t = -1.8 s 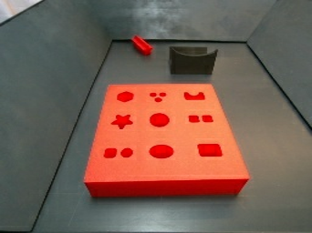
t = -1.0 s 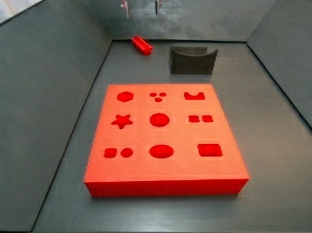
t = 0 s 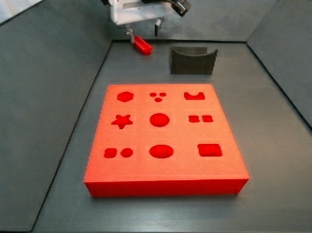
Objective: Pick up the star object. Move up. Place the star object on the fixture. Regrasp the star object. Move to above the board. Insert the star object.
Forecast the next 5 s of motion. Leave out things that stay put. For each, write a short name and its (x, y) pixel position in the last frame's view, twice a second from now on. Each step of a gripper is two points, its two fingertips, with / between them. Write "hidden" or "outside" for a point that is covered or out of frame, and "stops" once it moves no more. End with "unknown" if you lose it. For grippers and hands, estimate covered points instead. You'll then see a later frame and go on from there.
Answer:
red star peg: (142, 45) (142, 45) (143, 45) (146, 43) (148, 42) (147, 30) (147, 16) (147, 3) hidden hidden hidden
gripper: (156, 37)/(135, 42) (156, 46)/(136, 51) (151, 48)/(142, 51) (152, 47)/(142, 49) (153, 46)/(143, 49) (153, 34)/(143, 37) (154, 21)/(143, 23) (153, 4)/(143, 7) outside outside outside

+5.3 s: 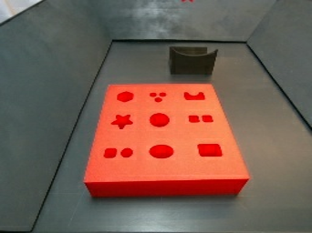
red star peg: (188, 0) (195, 1) (196, 4) (195, 11) (195, 27) (194, 42) (194, 48) stops
gripper: outside (206, 6)/(191, 7) (206, 6)/(191, 7) (206, 10)/(191, 10) (203, 35)/(189, 35) (201, 55)/(189, 55) (209, 56)/(181, 55) (214, 37)/(184, 37) (218, 18)/(185, 17) (225, 2)/outside (224, 2)/outside

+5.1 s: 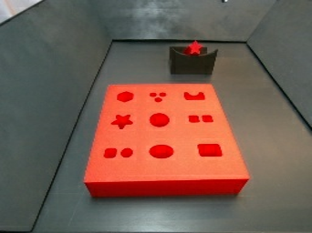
red star peg: (193, 49) (193, 49) (193, 49) (193, 49) (193, 49) (193, 49) (193, 49) (193, 49) (193, 49) (193, 40) (194, 21)
gripper: (223, 3)/outside (221, 2)/outside outside outside outside (212, 12)/(180, 12) (208, 34)/(178, 35) (206, 50)/(178, 51) (206, 51)/(178, 52) (200, 43)/(186, 43) (202, 21)/(188, 21)

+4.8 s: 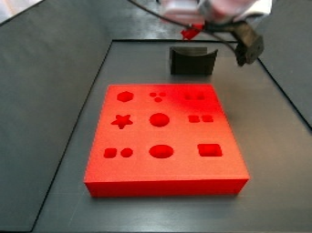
red star peg: (193, 30) (195, 8) hidden hidden hidden hidden (138, 0) (107, 30) (104, 58) (109, 74) (115, 90)
gripper: (201, 30)/(187, 30) (204, 5)/(189, 5) outside outside outside outside outside (123, 28)/(95, 24) (104, 65)/(80, 61) (123, 84)/(99, 79) (129, 86)/(106, 81)

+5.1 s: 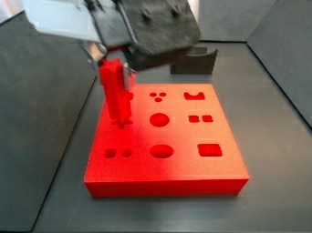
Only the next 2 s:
red star peg: (117, 93) (122, 99) (122, 97) (122, 99) (124, 112)
red board with shaped holes: (163, 134) (163, 134) (163, 134) (164, 134) (170, 138)
gripper: (131, 89)/(109, 84) (136, 95)/(114, 91) (136, 93)/(115, 89) (130, 95)/(111, 89) (137, 110)/(119, 103)

